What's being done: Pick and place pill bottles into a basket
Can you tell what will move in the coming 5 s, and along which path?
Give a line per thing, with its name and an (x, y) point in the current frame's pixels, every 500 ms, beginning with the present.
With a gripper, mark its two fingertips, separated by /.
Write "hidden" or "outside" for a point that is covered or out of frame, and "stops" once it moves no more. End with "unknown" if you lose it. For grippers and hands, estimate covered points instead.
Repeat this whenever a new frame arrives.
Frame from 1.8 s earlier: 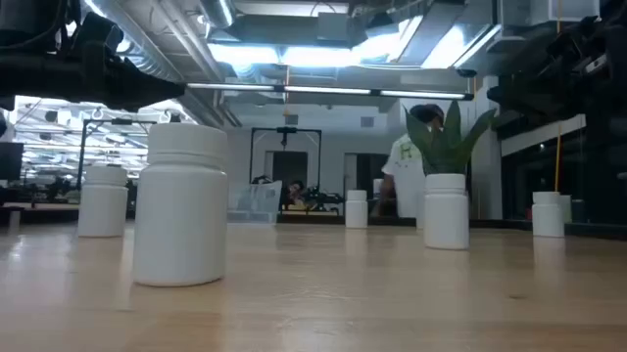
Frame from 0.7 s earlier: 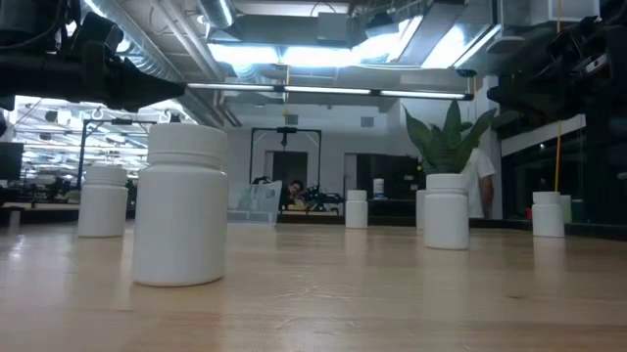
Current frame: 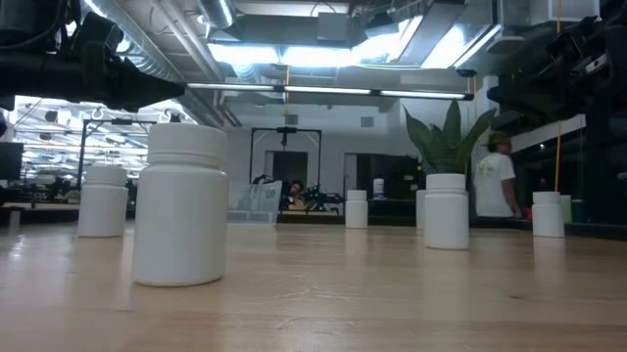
robot's right gripper: (491, 93)/(490, 94) (491, 93)/(490, 93) (491, 93)/(490, 94) (491, 93)/(490, 94) (491, 93)/(490, 94) (491, 93)/(490, 94) (491, 93)/(490, 94) (491, 93)/(490, 94) (491, 93)/(490, 94) (482, 86)/(482, 86) (465, 102)/(466, 103)

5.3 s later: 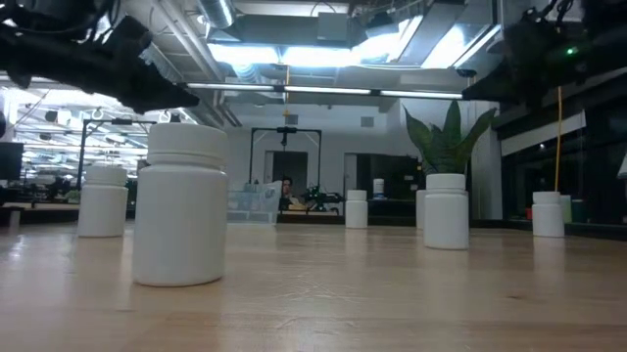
robot's left gripper: (200, 103)/(200, 103) (214, 75)/(214, 75) (213, 80)/(213, 80) (213, 79)/(213, 79) (215, 73)/(215, 73) stops
robot's right gripper: (461, 95)/(462, 95) (499, 121)/(499, 121) (531, 119)/(532, 119) (529, 118)/(529, 118) (528, 120)/(536, 122) (521, 119)/(548, 124) (522, 133)/(550, 134) (526, 143)/(559, 143) (518, 157)/(553, 153) (529, 164)/(568, 161) (534, 198)/(574, 201)

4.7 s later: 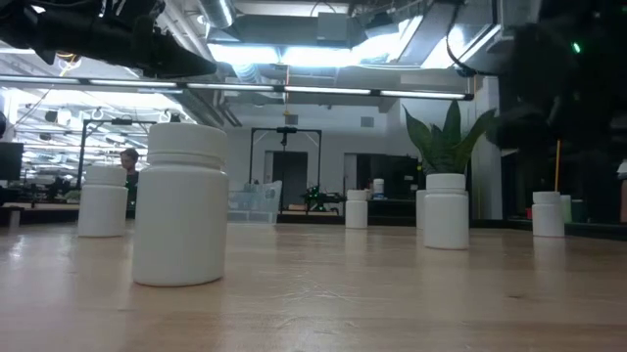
white pill bottle: (548, 214) (548, 214) (548, 214) (548, 214) (548, 214) (548, 214) (548, 214) (541, 214) (536, 214) stops
robot's right gripper: (536, 192)/(577, 192) (530, 195)/(570, 199) (527, 163)/(566, 162) (539, 167)/(579, 160) (529, 168)/(565, 162) (528, 175)/(563, 169) (533, 187)/(569, 182) (524, 203)/(558, 201) (519, 202)/(551, 200) (521, 202)/(546, 200) (520, 201)/(539, 199)

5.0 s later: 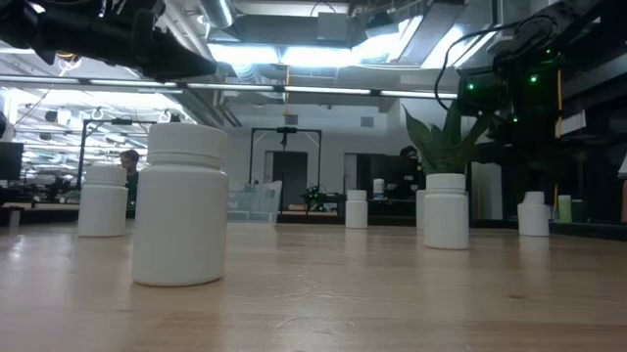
white pill bottle: (533, 214) (480, 176) (428, 139) (387, 114) (358, 107) (335, 110) (319, 103) (322, 105) (318, 102) (313, 100) (313, 103)
robot's left gripper: (216, 71)/(216, 69) (216, 71)/(216, 69) (216, 70)/(216, 69) (215, 72)/(216, 70) (216, 68)/(214, 60) (220, 68)/(214, 58) (246, 63)/(245, 54) (250, 58)/(248, 49) (250, 58)/(248, 49) (270, 80)/(269, 71) (300, 88)/(302, 81)
robot's right gripper: (520, 201)/(539, 199) (471, 162)/(485, 166) (424, 120)/(431, 127) (384, 92)/(386, 100) (363, 93)/(362, 98) (340, 93)/(337, 100) (327, 85)/(324, 91) (330, 87)/(327, 93) (326, 83)/(323, 89) (322, 80)/(318, 86) (323, 84)/(317, 88)

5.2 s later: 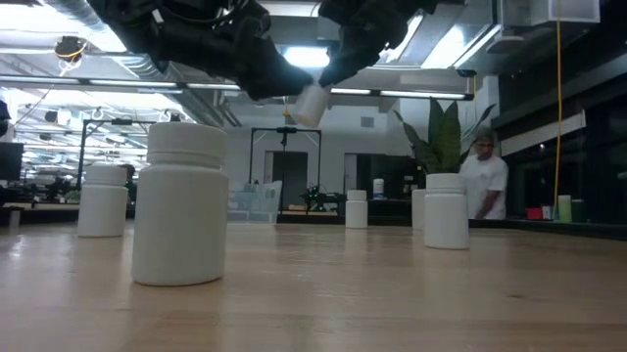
white pill bottle: (312, 103) (312, 103) (308, 100) (305, 98) (304, 98) (304, 99) (290, 96) (262, 97) (243, 107) (241, 123) (245, 144)
robot's left gripper: (310, 90)/(312, 81) (314, 96)/(316, 87) (313, 99)/(315, 90) (313, 98)/(316, 89) (313, 97)/(315, 91) (313, 97)/(315, 91) (302, 94)/(305, 89) (263, 99)/(266, 95) (246, 112)/(250, 108) (246, 127)/(251, 124) (249, 147)/(256, 145)
robot's right gripper: (322, 84)/(317, 88) (321, 84)/(316, 88) (318, 81)/(313, 85) (315, 78)/(310, 82) (315, 78)/(310, 82) (315, 75)/(308, 82) (326, 78)/(320, 83) (342, 110)/(342, 110) (342, 139)/(342, 140) (352, 122)/(352, 122) (355, 129)/(355, 129)

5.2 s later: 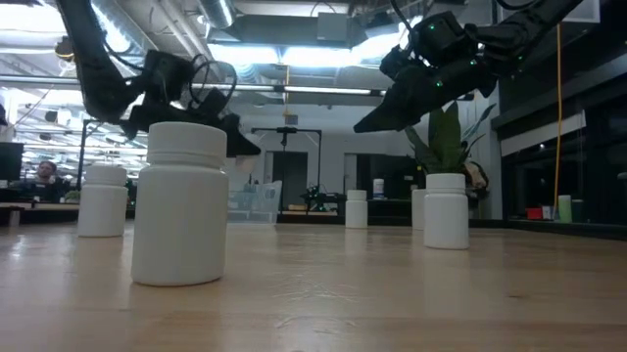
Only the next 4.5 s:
white pill bottle: (247, 154) (246, 170) (245, 174) (244, 174) (245, 172) (248, 176) (248, 189) (245, 208) stops
robot's left gripper: (251, 155)/(259, 153) (250, 170)/(259, 169) (247, 173)/(256, 172) (246, 173)/(255, 172) (248, 170)/(257, 169) (250, 177)/(259, 177) (252, 176)/(261, 176) (250, 179)/(260, 180) (253, 176)/(263, 177) (255, 179)/(266, 180)

